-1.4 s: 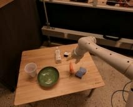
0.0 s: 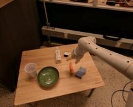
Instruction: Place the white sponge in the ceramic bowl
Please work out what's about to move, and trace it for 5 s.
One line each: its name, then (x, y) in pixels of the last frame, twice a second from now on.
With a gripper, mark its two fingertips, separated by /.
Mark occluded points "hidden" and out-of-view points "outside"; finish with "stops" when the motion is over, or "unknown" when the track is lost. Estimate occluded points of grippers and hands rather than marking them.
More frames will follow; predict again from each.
blue sponge: (81, 73) (81, 73) (81, 73) (81, 73) (81, 73) (81, 73) (81, 75) (80, 72) (75, 64) (62, 62) (52, 65)
robot's right gripper: (75, 63)/(66, 61) (75, 63)/(66, 61) (75, 63)/(66, 61) (76, 63)/(67, 61) (84, 68)/(75, 65) (84, 73)/(76, 70) (81, 73)/(78, 72) (80, 68)/(80, 68) (73, 60)/(73, 60) (58, 59)/(57, 58) (50, 66)/(47, 66)

